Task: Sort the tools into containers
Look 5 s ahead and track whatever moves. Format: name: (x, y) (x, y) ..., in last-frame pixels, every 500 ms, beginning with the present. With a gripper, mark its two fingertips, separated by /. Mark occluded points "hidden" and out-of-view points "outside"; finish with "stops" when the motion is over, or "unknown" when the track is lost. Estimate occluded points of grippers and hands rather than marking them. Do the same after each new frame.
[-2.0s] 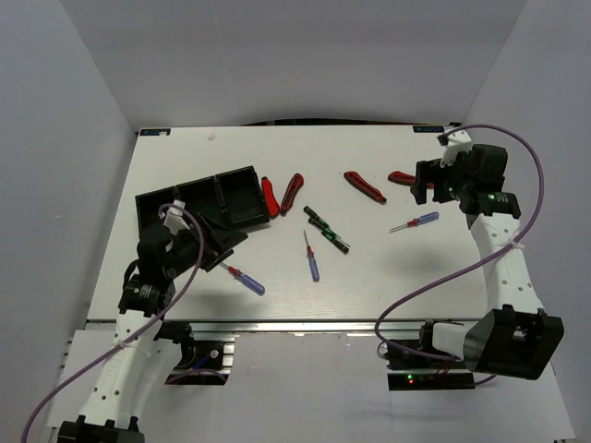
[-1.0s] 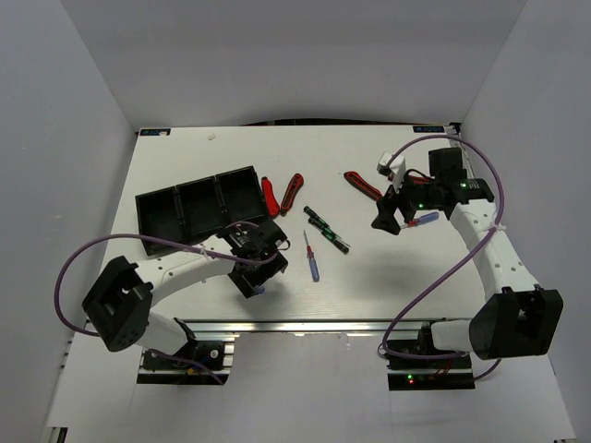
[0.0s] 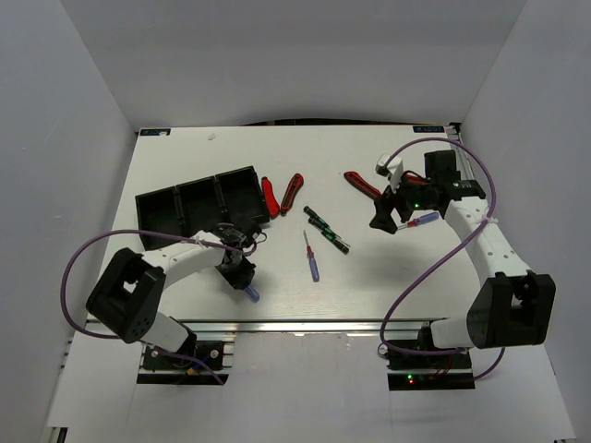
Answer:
blue-handled screwdriver: (244, 284) (237, 264) (178, 221) (161, 212) (159, 217) (159, 220) hidden (159, 220) stops
blue-handled screwdriver: (312, 259) (312, 259) (312, 259) (312, 259) (312, 259) (312, 259) (312, 259) (311, 256) (300, 235) (296, 230) (294, 232)
robot's left gripper: (242, 286)/(246, 283) (235, 265)/(240, 262) (177, 221)/(182, 218) (154, 213)/(160, 210) (149, 220)/(171, 208) (180, 214)/(199, 197) (198, 226)/(213, 211) (228, 240)/(238, 226) (276, 238)/(292, 227) (281, 219)/(293, 211) (289, 216)/(291, 214)
robot's right gripper: (370, 224)/(382, 203) (370, 224)/(383, 203) (368, 225)/(380, 205) (366, 228)/(378, 208) (339, 245)/(350, 225) (304, 266)/(322, 250) (308, 261)/(316, 255) (306, 258)/(310, 256) (291, 223)/(293, 220) (289, 228)/(291, 225) (289, 230)/(291, 227)

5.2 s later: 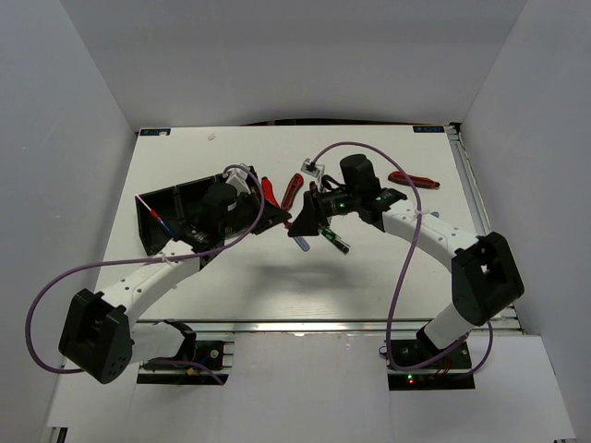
blue-handled screwdriver: (294, 233) (213, 225) (157, 220) (160, 220) (162, 220) (162, 220) hidden (162, 220) stops
blue-handled screwdriver: (417, 221) (417, 221) (417, 221) (417, 221) (417, 221) (417, 221) (417, 221) (415, 223) (376, 220) (335, 211) (306, 203)
robot's left gripper: (289, 215)/(289, 215) (186, 199)/(187, 199) (146, 209)/(147, 209) (155, 208)/(156, 208) (148, 209)/(170, 197) (182, 217)/(198, 203) (201, 227)/(213, 213) (216, 229)/(227, 216) (258, 230)/(271, 220) (292, 226)/(308, 219) (297, 223)/(313, 216)
robot's right gripper: (287, 233)/(292, 225) (314, 236)/(317, 216) (333, 228)/(338, 206) (343, 228)/(350, 207) (372, 232)/(374, 207) (412, 241)/(404, 219) (417, 232)/(412, 216) (416, 228)/(415, 223) (375, 220)/(375, 216) (323, 200)/(325, 199) (298, 196)/(300, 197)

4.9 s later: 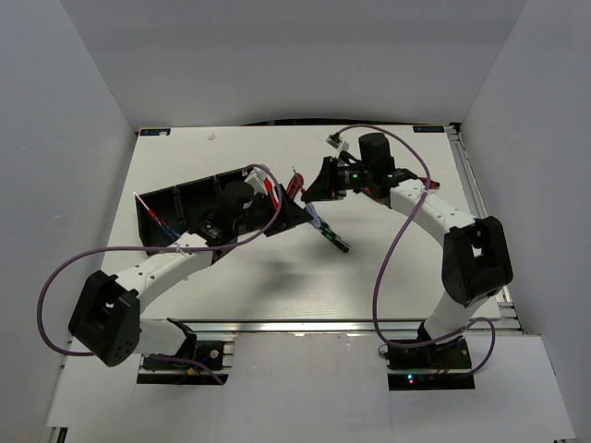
blue-handled screwdriver: (308, 203) (299, 201) (297, 208) (233, 212) (159, 219) (160, 219) (160, 219) (160, 219) hidden hidden (160, 219)
green and black precision screwdriver: (334, 240) (334, 240) (334, 240) (334, 240) (334, 240) (334, 240) (334, 240) (333, 241) (329, 243) (328, 244) (321, 240)
robot's left gripper: (295, 224)/(312, 217) (301, 223)/(312, 219) (305, 222)/(310, 221) (221, 219)/(227, 215) (158, 221)/(164, 217) (155, 221)/(170, 211) (161, 209)/(178, 197) (185, 220)/(198, 207) (190, 224)/(201, 210) (194, 223)/(204, 209) (228, 224)/(237, 212)
robot's right gripper: (302, 197)/(304, 198) (292, 198)/(295, 199) (288, 204)/(294, 205) (305, 215)/(310, 203) (320, 223)/(323, 206) (327, 224)/(333, 205) (333, 227)/(342, 208) (332, 239)/(342, 227) (340, 252)/(345, 246) (338, 254)/(343, 247) (338, 251)/(340, 248)

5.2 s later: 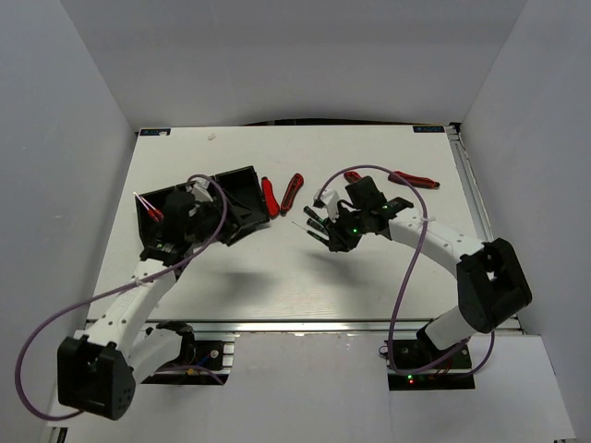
green and black precision screwdriver: (318, 238) (309, 230) (296, 221) (244, 211) (192, 203) (202, 210) (207, 213) (207, 213) hidden hidden hidden
green and black precision screwdriver: (319, 220) (319, 220) (319, 220) (319, 220) (319, 220) (319, 220) (319, 220) (319, 219) (324, 214) (328, 207) (326, 207)
robot's left gripper: (255, 228)/(264, 216) (295, 226)/(308, 215) (304, 213)/(306, 211) (224, 193)/(227, 191) (186, 199)/(189, 197) (184, 198)/(198, 191) (183, 201)/(198, 193) (191, 220)/(205, 211) (203, 229)/(216, 218) (244, 235)/(254, 224) (287, 220)/(298, 210)
robot's right gripper: (330, 248)/(333, 245) (307, 231)/(309, 229) (302, 231)/(306, 227) (309, 252)/(312, 228) (313, 246)/(318, 221) (315, 236)/(327, 217) (316, 216)/(322, 210) (314, 215)/(321, 208) (316, 215)/(323, 208) (332, 209)/(334, 207) (318, 205)/(320, 204)

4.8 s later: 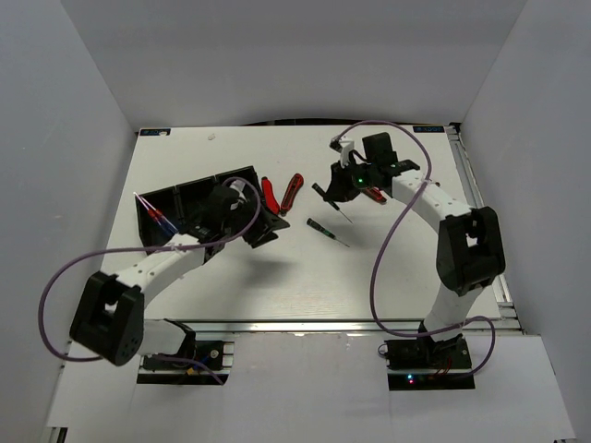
green and black precision screwdriver: (329, 200) (321, 216) (318, 215) (298, 221) (213, 201) (190, 199) (200, 209) (200, 212) (200, 213) hidden hidden
green and black precision screwdriver: (325, 232) (325, 232) (325, 232) (325, 232) (325, 232) (325, 232) (325, 232) (325, 232) (326, 231) (315, 228) (298, 225)
robot's left gripper: (277, 234)/(288, 224) (299, 210)/(309, 201) (306, 207)/(314, 200) (306, 208)/(310, 205) (198, 187)/(203, 183) (180, 188)/(185, 185) (181, 191)/(193, 183) (179, 189)/(193, 180) (191, 224)/(203, 213) (217, 234)/(224, 223) (254, 230)/(264, 220)
robot's right gripper: (325, 198)/(326, 197) (315, 211)/(316, 211) (310, 211)/(311, 211) (305, 215)/(314, 208) (316, 230)/(321, 216) (319, 232)/(325, 217) (324, 230)/(335, 213) (320, 235)/(331, 218) (324, 233)/(328, 227) (322, 236)/(324, 234) (293, 227)/(294, 225)

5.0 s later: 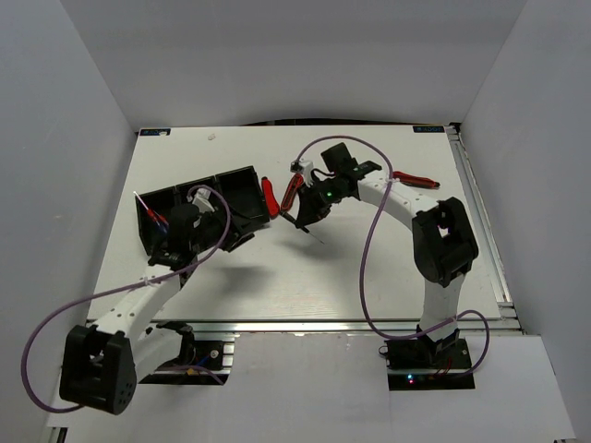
green and black precision screwdriver: (299, 225) (281, 226) (276, 224) (246, 208) (200, 194) (195, 203) (201, 210) (201, 210) hidden hidden hidden
robot's left gripper: (253, 233)/(261, 224) (264, 217)/(273, 207) (266, 214)/(273, 208) (262, 208)/(265, 205) (177, 175)/(181, 172) (179, 193)/(191, 185) (199, 182)/(213, 174) (276, 181)/(293, 180) (266, 184)/(282, 184) (263, 189)/(279, 189) (262, 194)/(278, 194)
robot's right gripper: (296, 226)/(297, 225) (277, 223)/(278, 222) (271, 222)/(272, 221) (270, 226)/(277, 213) (307, 228)/(311, 207) (335, 197)/(349, 173) (338, 196)/(352, 181) (340, 201)/(355, 188) (344, 205)/(360, 193) stops

